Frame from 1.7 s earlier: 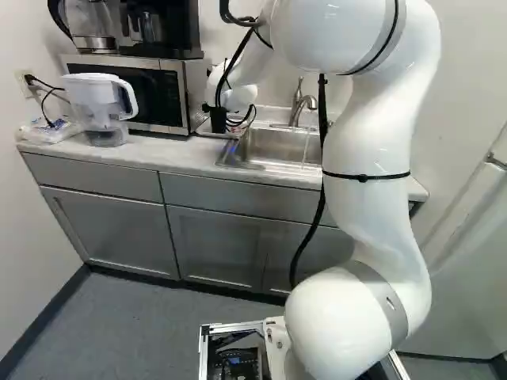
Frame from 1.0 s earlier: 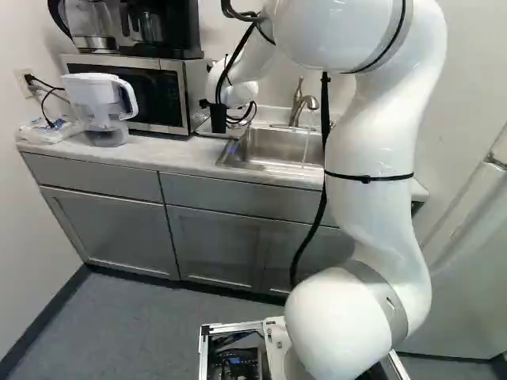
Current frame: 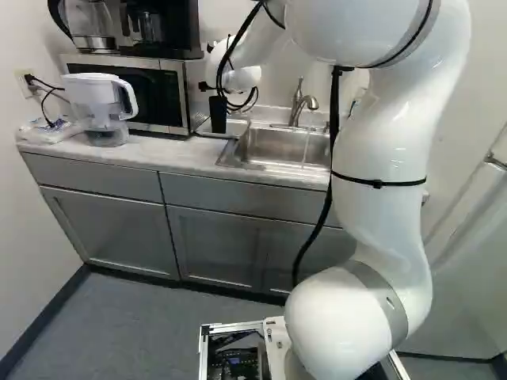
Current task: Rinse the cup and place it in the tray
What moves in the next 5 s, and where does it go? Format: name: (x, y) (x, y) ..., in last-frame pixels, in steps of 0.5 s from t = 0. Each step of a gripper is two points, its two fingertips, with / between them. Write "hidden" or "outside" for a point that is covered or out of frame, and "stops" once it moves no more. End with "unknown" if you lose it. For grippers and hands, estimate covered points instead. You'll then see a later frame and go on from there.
black robot gripper: (203, 86)/(232, 91) (211, 78)/(241, 83) (221, 72)/(252, 77) (234, 71)/(265, 76) (246, 70)/(279, 76) (258, 69)/(292, 75) (268, 66)/(302, 73) (273, 63)/(306, 71) (274, 61)/(307, 69) stops

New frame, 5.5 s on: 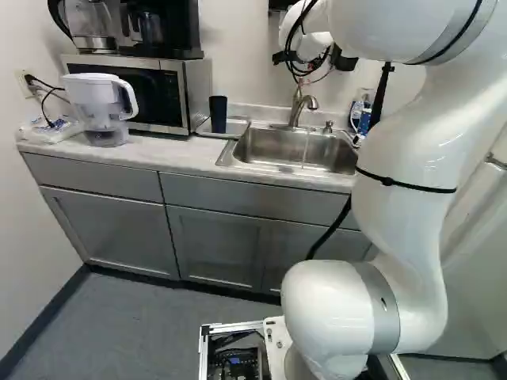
black robot gripper: (276, 64)/(307, 72) (274, 65)/(305, 74) (273, 66)/(304, 75) (272, 68)/(302, 77) (271, 71)/(301, 79) (271, 72)/(301, 80) (272, 73)/(301, 81) stops

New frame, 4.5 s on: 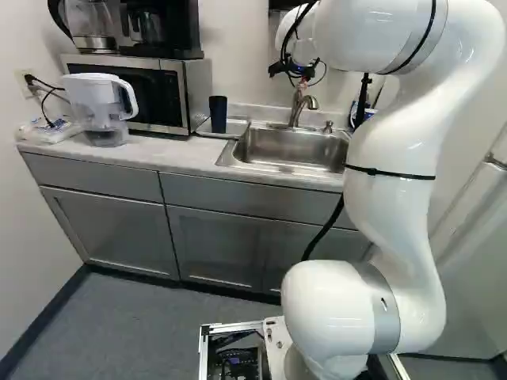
black robot gripper: (272, 78)/(303, 83) (271, 76)/(302, 83) (267, 75)/(298, 82) (266, 78)/(298, 85) (267, 84)/(301, 90) (267, 90)/(303, 96) (271, 94)/(308, 100) (277, 97)/(316, 102) (284, 100)/(323, 105) stops

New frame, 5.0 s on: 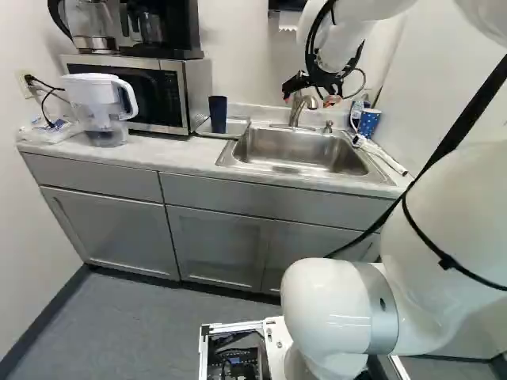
metal faucet handle: (299, 89) (297, 89) (295, 88) (292, 86) (289, 85) (287, 84) (284, 84) stops

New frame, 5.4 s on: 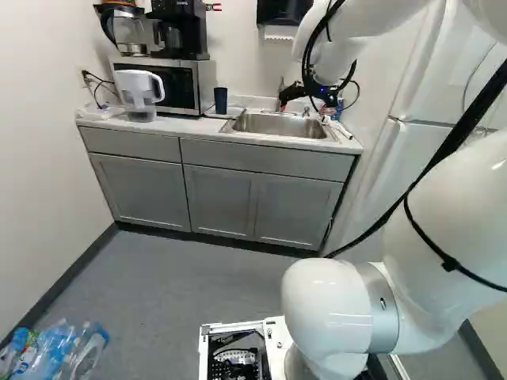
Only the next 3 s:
black robot gripper: (283, 109)/(322, 115) (278, 119)/(318, 126) (273, 131)/(313, 138) (268, 145)/(308, 152) (264, 156)/(305, 164) (261, 166)/(303, 174) (260, 171)/(302, 179)

